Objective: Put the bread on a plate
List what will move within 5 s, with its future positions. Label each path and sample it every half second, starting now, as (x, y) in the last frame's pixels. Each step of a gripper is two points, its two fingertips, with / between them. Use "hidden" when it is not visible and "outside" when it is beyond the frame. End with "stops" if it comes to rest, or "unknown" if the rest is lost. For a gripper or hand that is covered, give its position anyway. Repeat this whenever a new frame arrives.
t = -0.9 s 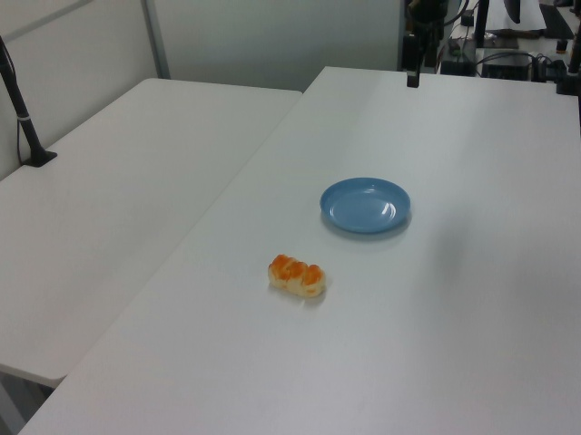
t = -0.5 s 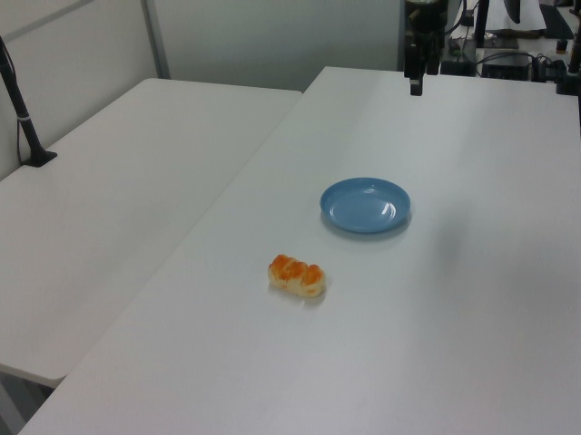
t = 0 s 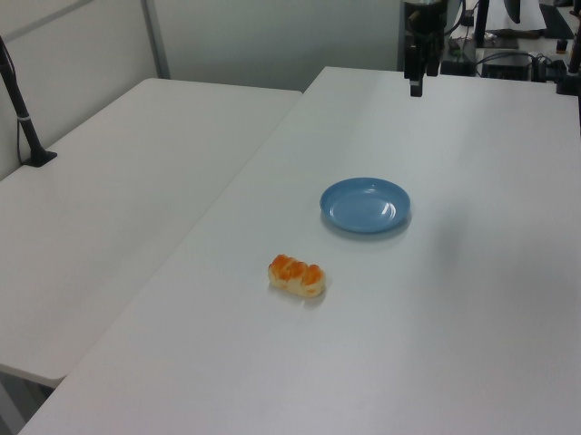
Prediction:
bread roll: (297, 276) (297, 276) (297, 276) (297, 276) (297, 275) (296, 257) (318, 215) (354, 200) (363, 208) stops
gripper: (432, 78)/(417, 97) (406, 104)/(388, 120) (357, 185)/(334, 205) (328, 235)/(302, 255) (317, 265)/(290, 286) (299, 274)/(289, 283) (323, 196)/(319, 199) (361, 207)/(358, 211) (374, 199)/(360, 213) (400, 110)/(377, 129) (433, 63)/(412, 80)

